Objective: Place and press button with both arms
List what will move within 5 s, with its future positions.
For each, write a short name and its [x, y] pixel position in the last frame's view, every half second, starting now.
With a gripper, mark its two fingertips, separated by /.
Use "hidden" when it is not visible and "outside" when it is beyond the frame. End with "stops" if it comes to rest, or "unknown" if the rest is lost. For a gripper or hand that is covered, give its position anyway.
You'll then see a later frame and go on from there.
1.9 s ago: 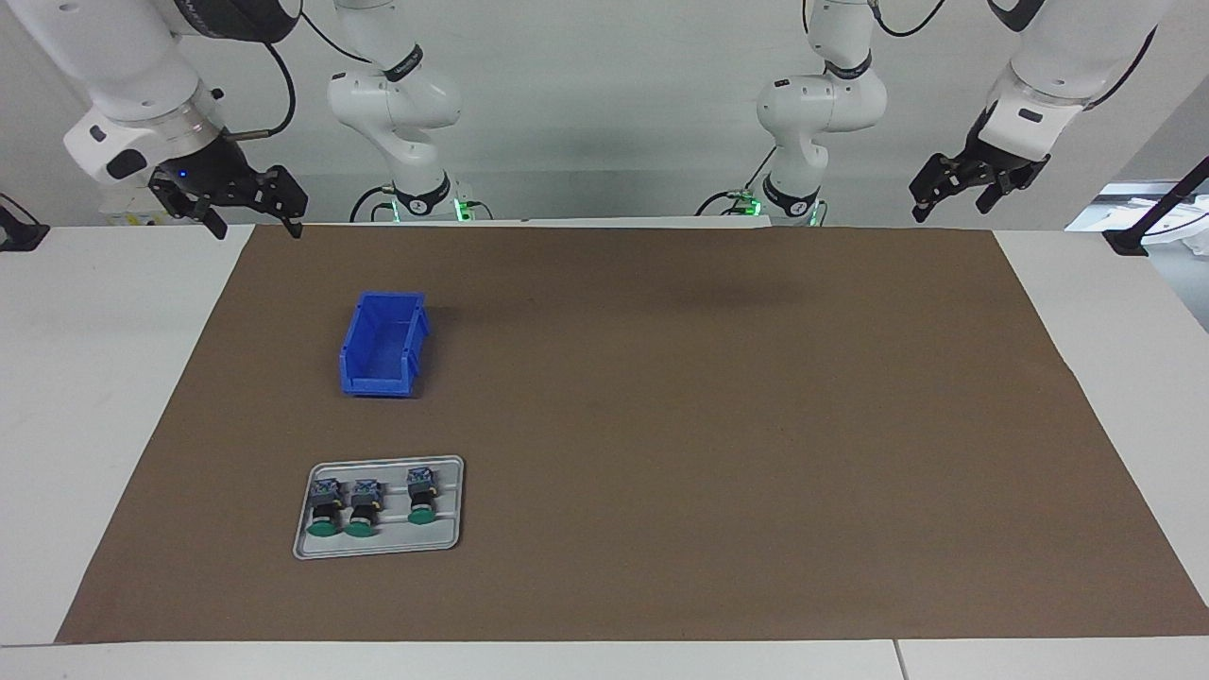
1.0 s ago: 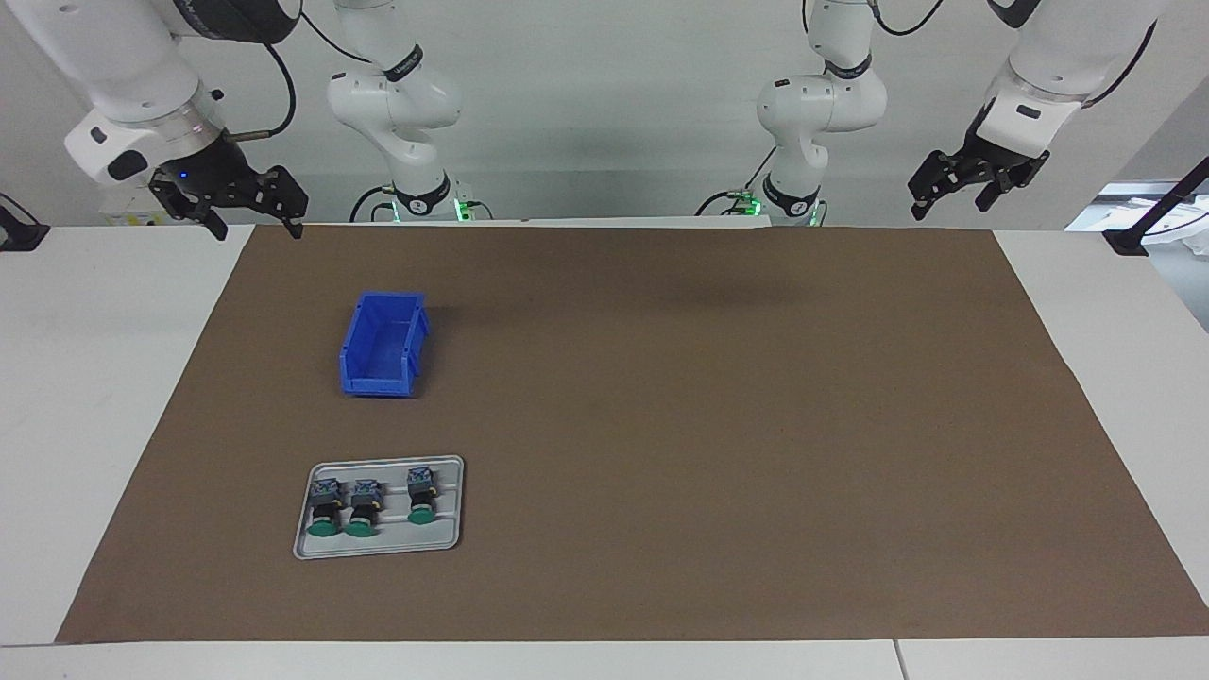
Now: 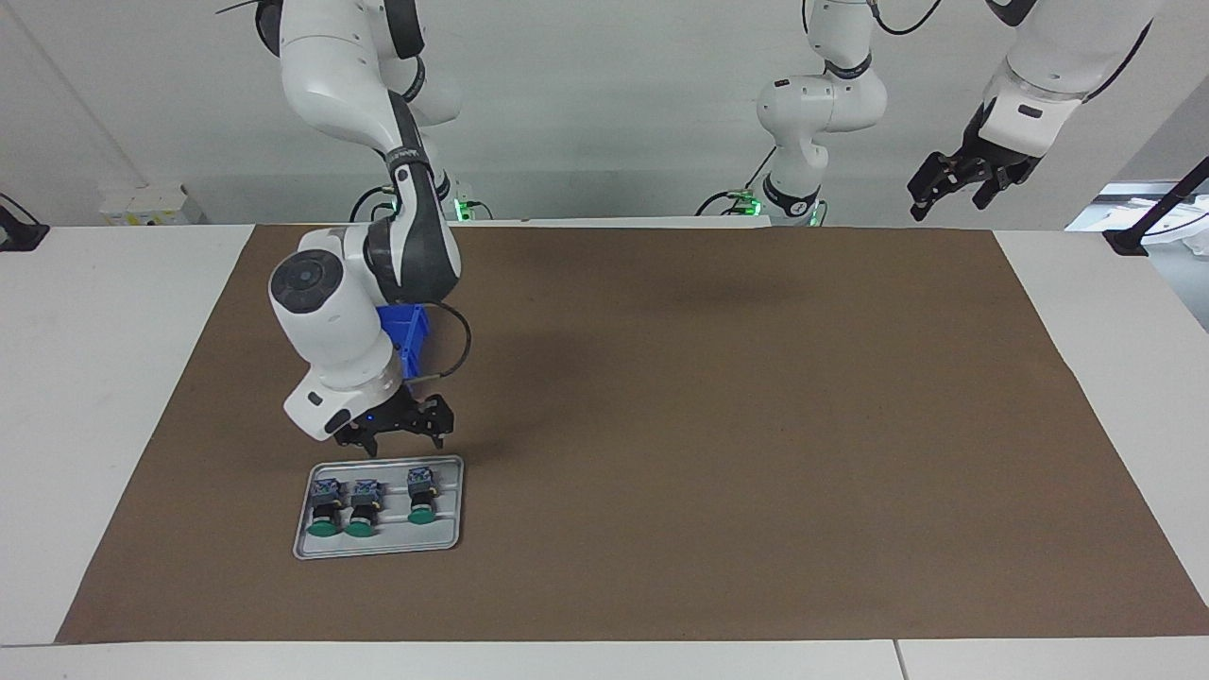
green push button: [421, 495] [421, 495] [421, 495] [426, 488] [447, 456] [571, 399] [639, 376] [648, 387] stops
robot's right gripper: [378, 451]/[438, 444] [392, 478]/[447, 471] [399, 490]/[447, 482] [411, 488]/[436, 484] [434, 447]/[460, 446] [565, 387]/[587, 395] [639, 365]/[654, 380] [654, 379]/[661, 397] [659, 377]/[665, 396] [646, 367]/[659, 409] [514, 300]/[537, 346]

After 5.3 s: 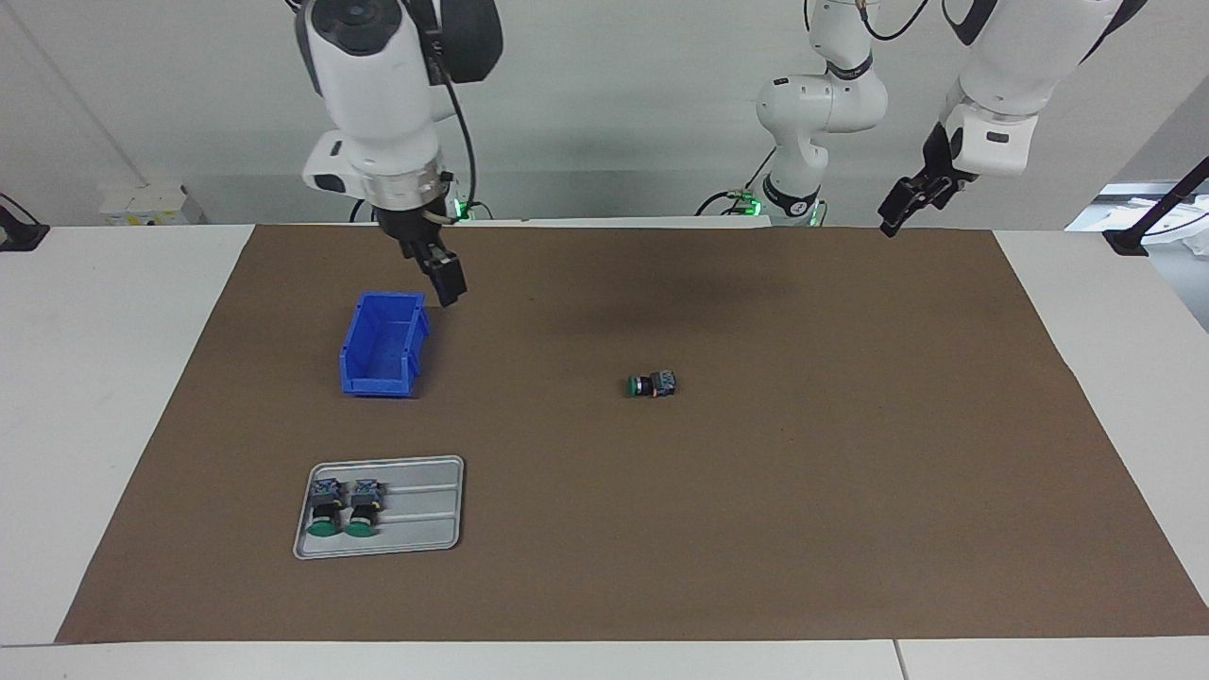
robot's left gripper: [891, 231]/[936, 205] [837, 263]/[871, 226] [760, 320]/[775, 274] [699, 359]/[703, 313] [665, 392]/[664, 346] [651, 402]/[648, 357] [644, 407]/[641, 367] [643, 403]/[640, 375] [642, 398]/[641, 382] [638, 397]/[636, 381] [662, 399]/[660, 383]
robot's right gripper: [414, 257]/[448, 301] [279, 237]/[338, 260] [260, 234]/[326, 242] [238, 238]/[305, 242] stops

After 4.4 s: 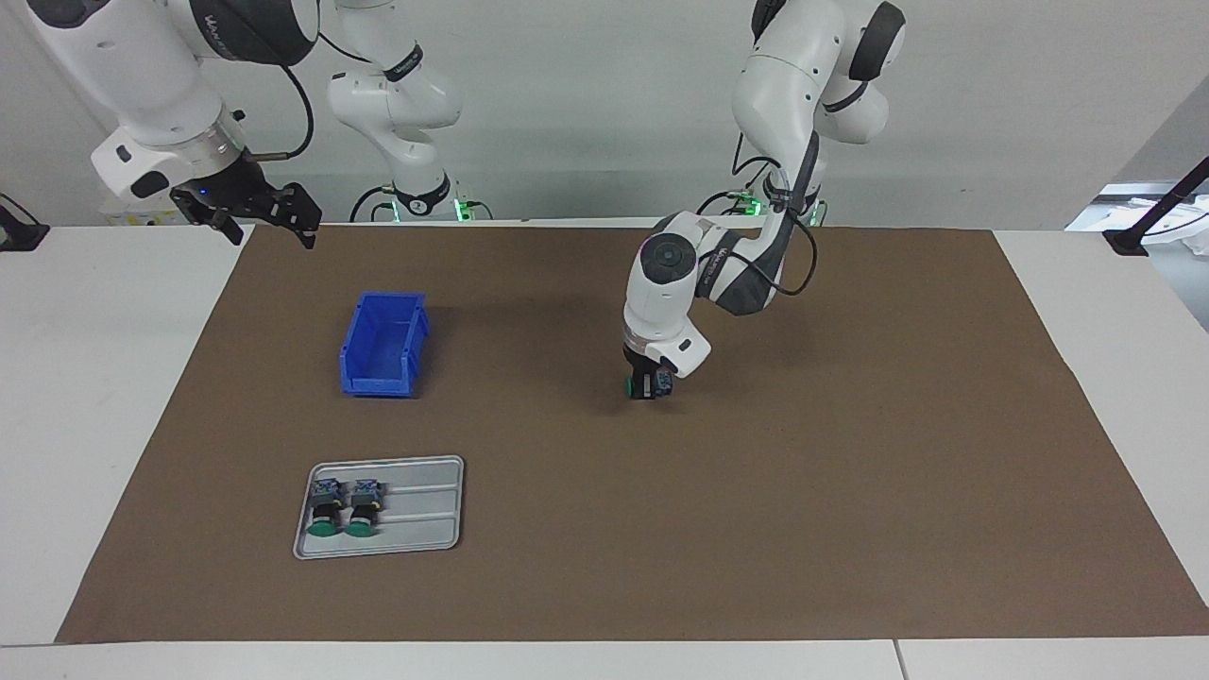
green push button: [650, 385] [658, 381] [666, 377] [671, 379] [674, 384] [673, 384] [673, 377] [671, 376] stops
robot's left gripper: [639, 396]/[637, 381] [650, 400]/[648, 384] [665, 387]/[664, 370] [657, 393]/[655, 377] [665, 395]/[663, 379] [665, 392]/[662, 377] [669, 385]/[665, 371] [669, 384]/[664, 370] [664, 384]/[659, 371] stops

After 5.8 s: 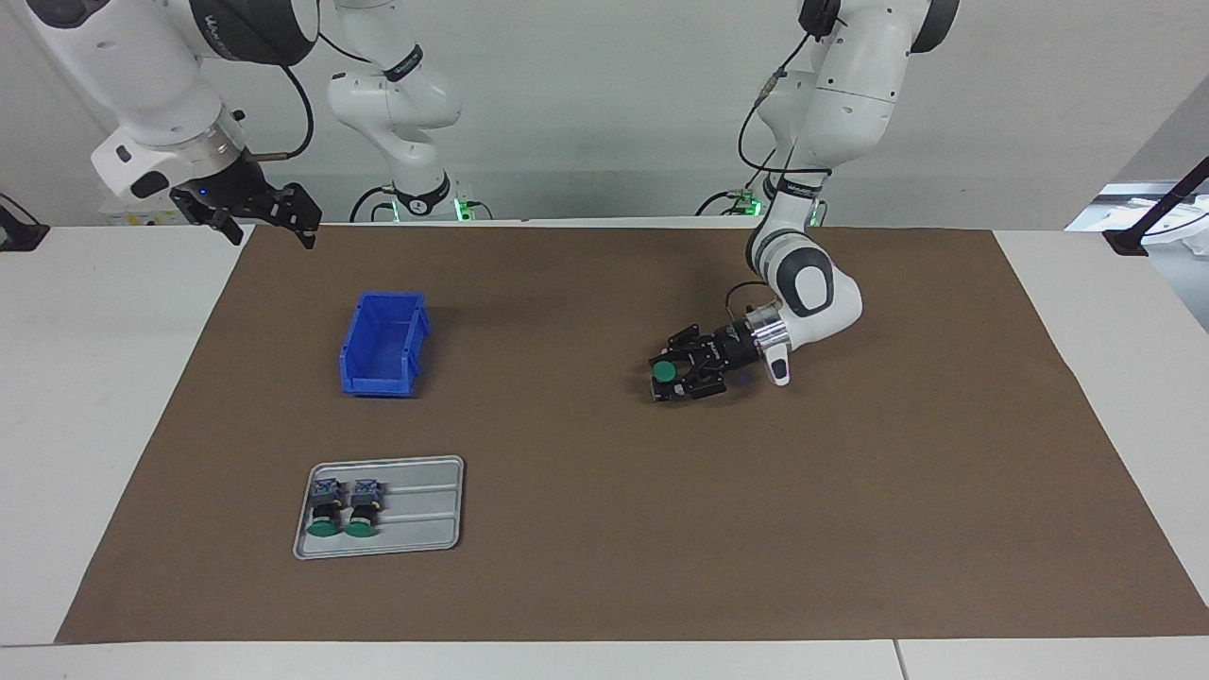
robot's left gripper: [662, 394]/[652, 368] [675, 401]/[658, 364] [677, 396]/[658, 360] [687, 384]/[671, 347] [696, 368]/[688, 333] [712, 360]/[721, 330] [729, 357]/[758, 334] [713, 347]/[755, 332] [677, 359]/[694, 354] [671, 365]/[671, 365] [664, 374]/[665, 374]

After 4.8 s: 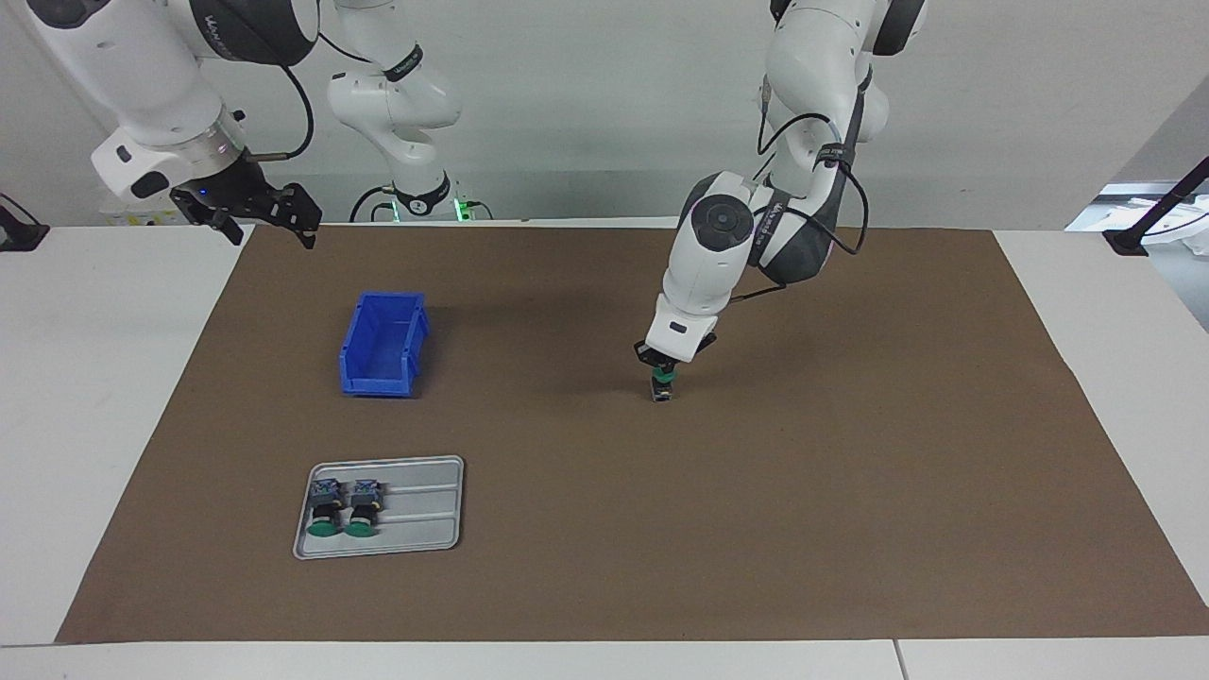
robot's left gripper: [666, 370]/[666, 370] [665, 375]/[665, 375] [664, 377]/[665, 377] [661, 372]/[679, 367] [708, 358]/[758, 343] [816, 332]/[869, 323] [893, 293]/[948, 284] [917, 251]/[975, 243] [930, 248]/[989, 240] stops
robot's right gripper: [242, 239]/[309, 243] [242, 239]/[309, 243] [242, 239]/[309, 243] [242, 239]/[309, 243] [242, 239]/[309, 243] [242, 239]/[309, 243] [242, 239]/[309, 243] [247, 233]/[313, 236] [277, 231]/[344, 227] [547, 256]/[610, 254] [626, 331]/[681, 329]

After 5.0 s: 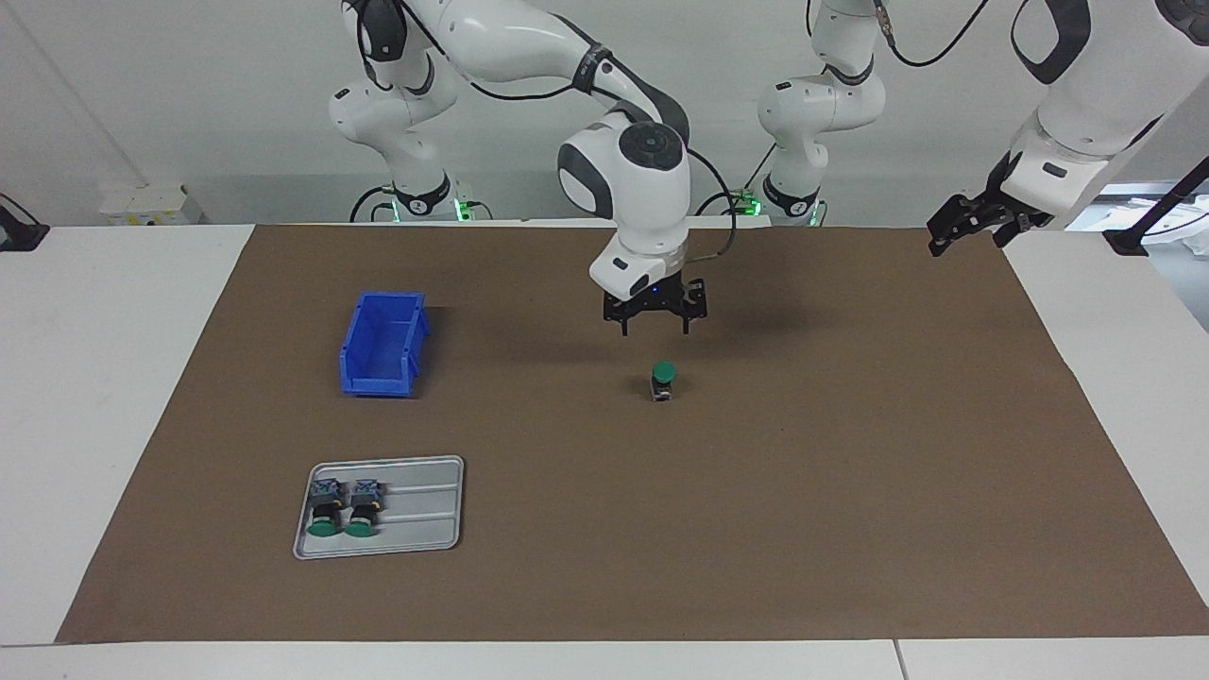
green push button: [663, 382] [663, 382] [663, 382] [617, 371] [524, 350] [431, 329] [378, 326] [377, 343] [377, 351] [381, 354] [385, 357]
robot's right gripper: [627, 332]/[682, 331] [642, 368]/[693, 365] [646, 383]/[686, 379] [652, 387]/[676, 385] [582, 374]/[605, 370] [392, 323]/[416, 316] [372, 338]/[394, 331] [366, 353]/[388, 348] [370, 359]/[391, 354] [367, 362]/[397, 354] [336, 336]/[391, 320]

